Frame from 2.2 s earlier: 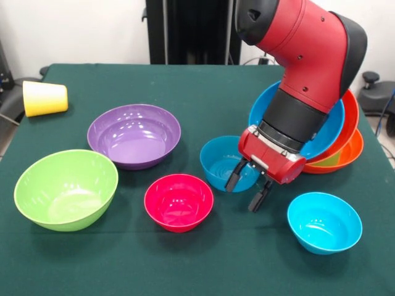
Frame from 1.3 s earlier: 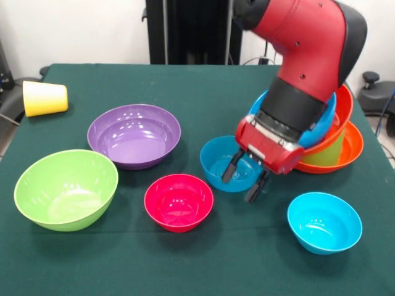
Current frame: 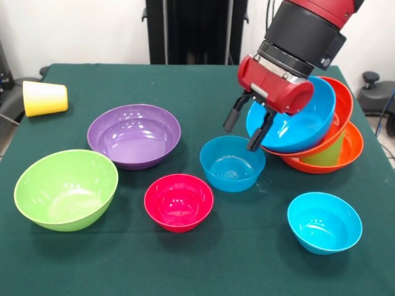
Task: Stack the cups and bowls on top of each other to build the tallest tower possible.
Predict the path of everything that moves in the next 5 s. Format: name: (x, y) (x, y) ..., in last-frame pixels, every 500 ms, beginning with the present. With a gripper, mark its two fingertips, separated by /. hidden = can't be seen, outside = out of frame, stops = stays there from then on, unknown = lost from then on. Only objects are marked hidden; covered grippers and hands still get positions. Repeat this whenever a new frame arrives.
gripper: (249, 149)/(231, 134) (251, 142)/(233, 127) (245, 129)/(229, 113) (208, 131)/(194, 114) (163, 132)/(152, 115) (176, 140)/(162, 123) (193, 172)/(176, 153) (211, 213)/(192, 192) (217, 221)/(197, 199) (216, 222)/(197, 200) (216, 243)/(196, 222)

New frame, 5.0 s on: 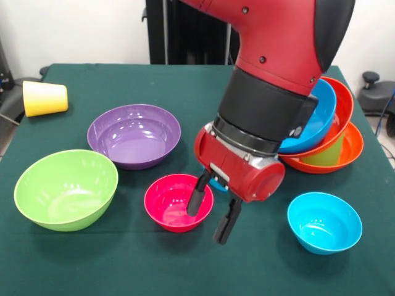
gripper: (216, 241)/(196, 220) (217, 253)/(197, 233) (214, 251)/(195, 231) (202, 223)/(186, 204) (197, 207)/(181, 189) (197, 208)/(182, 189) (198, 221)/(181, 203) (197, 233)/(181, 215) (197, 234)/(181, 217) (194, 240)/(178, 223) (194, 247)/(178, 231)

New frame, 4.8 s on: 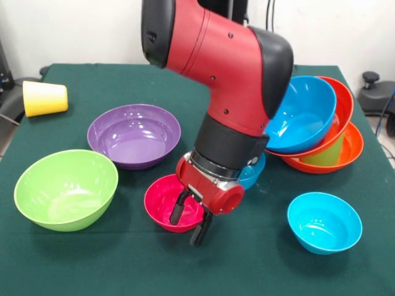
gripper: (194, 245)/(178, 229) (195, 247)/(178, 231) (199, 244)/(182, 229) (199, 243)/(181, 228) (199, 241)/(180, 225) (198, 240)/(179, 224) (198, 240)/(179, 224) (190, 235)/(184, 229) (182, 230)/(182, 230) stops

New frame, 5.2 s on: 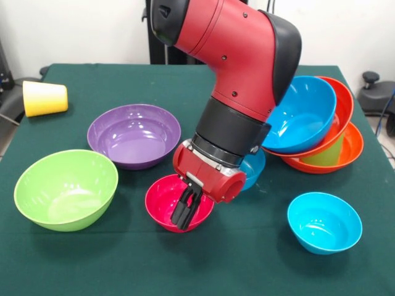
gripper: (180, 228)/(180, 228) (185, 233)/(173, 222) (188, 235)/(170, 219) (186, 234)/(169, 218) (188, 227)/(171, 212) (201, 228)/(184, 212) (214, 229)/(196, 213) (214, 229)/(196, 213) (211, 229)/(194, 213) (200, 233)/(184, 217) (195, 236)/(179, 221)

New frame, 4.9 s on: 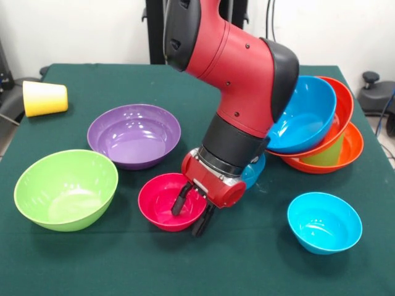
small pink bowl: (172, 202) (172, 203) (172, 203) (172, 203) (172, 203) (171, 203) (170, 203) (167, 203) (161, 202) stops
gripper: (195, 236)/(179, 220) (195, 237)/(179, 222) (195, 237)/(179, 222) (195, 237)/(179, 222) (194, 237)/(179, 222) (194, 237)/(178, 222) (193, 237)/(177, 222) (189, 234)/(179, 225) (182, 229)/(181, 228) stops

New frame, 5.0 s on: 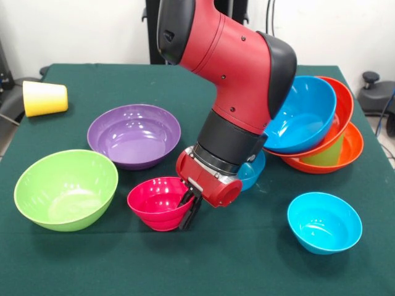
small pink bowl: (161, 203) (161, 203) (161, 202) (164, 186) (166, 154) (177, 135) (209, 105) (231, 90) (245, 90) (276, 89) (302, 84)
gripper: (182, 228)/(182, 228) (182, 228)/(182, 228) (181, 228)/(181, 228) (182, 218)/(182, 218) (180, 175)/(180, 175) (189, 157)/(189, 157) (223, 127)/(223, 127) (248, 110)/(248, 110) (260, 111)/(260, 111) (288, 111)/(288, 111) (323, 105)/(323, 105)

